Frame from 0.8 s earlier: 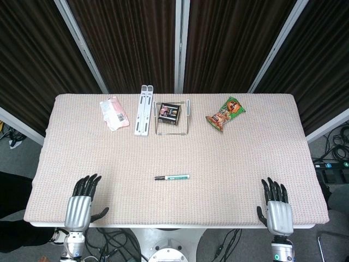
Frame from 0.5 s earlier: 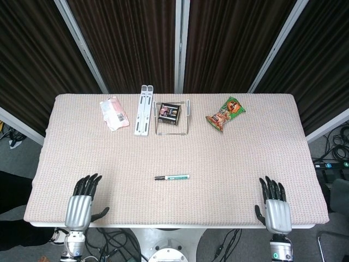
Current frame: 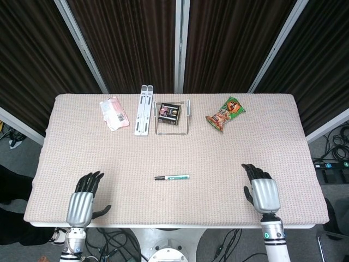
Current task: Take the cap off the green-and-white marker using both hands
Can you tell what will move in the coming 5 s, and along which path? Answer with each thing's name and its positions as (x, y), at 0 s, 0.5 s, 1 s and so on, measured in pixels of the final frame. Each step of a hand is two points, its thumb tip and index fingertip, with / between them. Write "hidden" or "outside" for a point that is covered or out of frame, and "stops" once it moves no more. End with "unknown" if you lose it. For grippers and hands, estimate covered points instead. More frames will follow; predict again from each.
green-and-white marker: (176, 177) (176, 177) (176, 177) (176, 177) (175, 179) (174, 180) (185, 169) (193, 155) (189, 149) (181, 151) (177, 153)
black marker cap: (160, 178) (160, 178) (160, 178) (160, 178) (159, 181) (160, 186) (169, 173) (176, 156) (172, 149) (164, 151) (160, 153)
left robot hand: (110, 206)/(104, 174) (114, 204)/(108, 172) (115, 204)/(110, 171) (115, 204)/(110, 171) (115, 204)/(110, 171) (115, 204)/(110, 172) (114, 196)/(108, 164) (123, 179)/(117, 151) (143, 162)/(142, 142) (156, 164)/(156, 147) (158, 164)/(158, 149)
right robot hand: (245, 187)/(242, 165) (210, 180)/(206, 166) (192, 178)/(187, 167) (186, 179)/(180, 168) (181, 179)/(176, 169) (180, 180)/(175, 170) (193, 169)/(189, 159) (203, 157)/(199, 147) (200, 151)/(196, 142) (191, 153)/(188, 142) (186, 154)/(183, 143)

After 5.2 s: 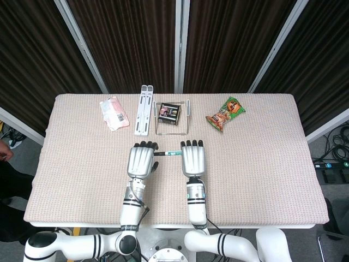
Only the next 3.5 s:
green-and-white marker: (176, 153) (175, 154) (174, 156) (174, 156) (179, 154) (195, 160) (194, 167) (195, 168)
black marker cap: (159, 154) (158, 155) (157, 156) (157, 157) (152, 156) (145, 169) (137, 154) (137, 154)
left robot hand: (158, 162)/(157, 148) (156, 160)/(156, 150) (156, 158)/(155, 152) (156, 158)/(156, 153) (150, 158)/(149, 153) (143, 171)/(141, 158) (140, 174)/(137, 157) (114, 179)/(108, 160)
right robot hand: (186, 155)/(183, 144) (185, 156)/(182, 145) (184, 157)/(181, 146) (184, 157)/(181, 146) (191, 156)/(188, 145) (206, 162)/(203, 152) (203, 166)/(201, 154) (220, 174)/(219, 151)

